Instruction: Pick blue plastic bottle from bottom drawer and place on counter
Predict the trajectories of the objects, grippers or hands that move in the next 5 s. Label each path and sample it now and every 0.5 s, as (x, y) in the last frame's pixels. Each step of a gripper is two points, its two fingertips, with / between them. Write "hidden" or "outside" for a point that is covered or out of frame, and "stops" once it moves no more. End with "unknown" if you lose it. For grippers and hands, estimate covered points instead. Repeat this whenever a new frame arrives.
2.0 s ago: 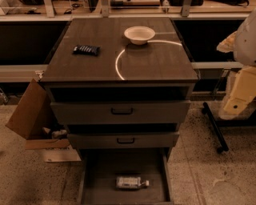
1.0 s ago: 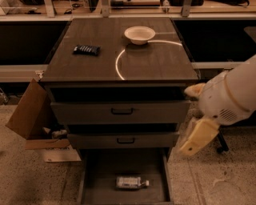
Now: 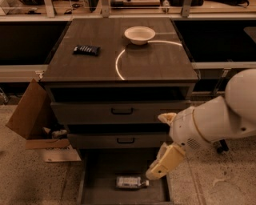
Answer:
robot gripper: (159, 117)/(148, 177) (149, 130)/(139, 186) (140, 142)/(129, 196) (138, 144)/(128, 196) (136, 149)/(128, 196) (134, 153)/(128, 197) (133, 157)/(127, 201) (130, 162)/(128, 203) (129, 169)/(130, 203) (129, 168)/(131, 203) (131, 167)/(132, 203)

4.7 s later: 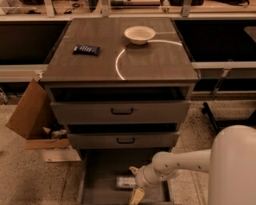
clear plastic bottle with blue label: (132, 183) (132, 183) (132, 183) (132, 183) (132, 183) (132, 183) (132, 183) (132, 183) (134, 182) (137, 179) (138, 175)
robot gripper: (130, 168)/(131, 203) (131, 167)/(133, 203) (133, 166)/(134, 201) (133, 164)/(134, 198) (132, 163)/(134, 196) (131, 165)/(134, 196) (131, 169)/(132, 193) (131, 175)/(132, 190) (133, 174)/(134, 189) (135, 171)/(137, 187) (136, 166)/(140, 182)

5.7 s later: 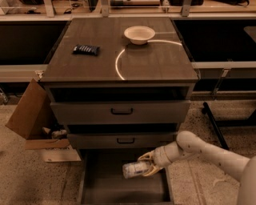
clear plastic bottle with blue label: (141, 168) (146, 156) (150, 143) (152, 141) (161, 132) (174, 117) (179, 103) (182, 89) (185, 75) (186, 64) (179, 54)
robot gripper: (138, 160)/(144, 175) (144, 147)/(150, 163) (148, 133)/(155, 150) (149, 131)/(157, 148) (158, 122)/(167, 140) (170, 107)/(180, 127) (175, 92)/(185, 112) (178, 79)/(188, 100) (181, 64)/(191, 86) (182, 52)/(192, 75) (176, 41)/(186, 66)

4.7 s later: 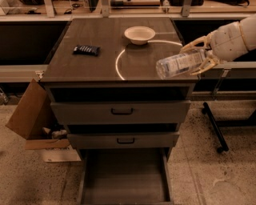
clear plastic bottle with blue label: (184, 62) (176, 50) (170, 47) (164, 49) (158, 51) (155, 55) (152, 57) (151, 57) (150, 57) stops
robot gripper: (181, 50)/(191, 74) (174, 37)/(183, 61) (168, 34)/(175, 58) (162, 36)/(167, 59) (156, 39)/(159, 60) (153, 44)/(155, 62) (150, 47)/(152, 63) (151, 45)/(152, 64) (155, 40)/(155, 65) (159, 34)/(158, 67) (169, 26)/(167, 63)

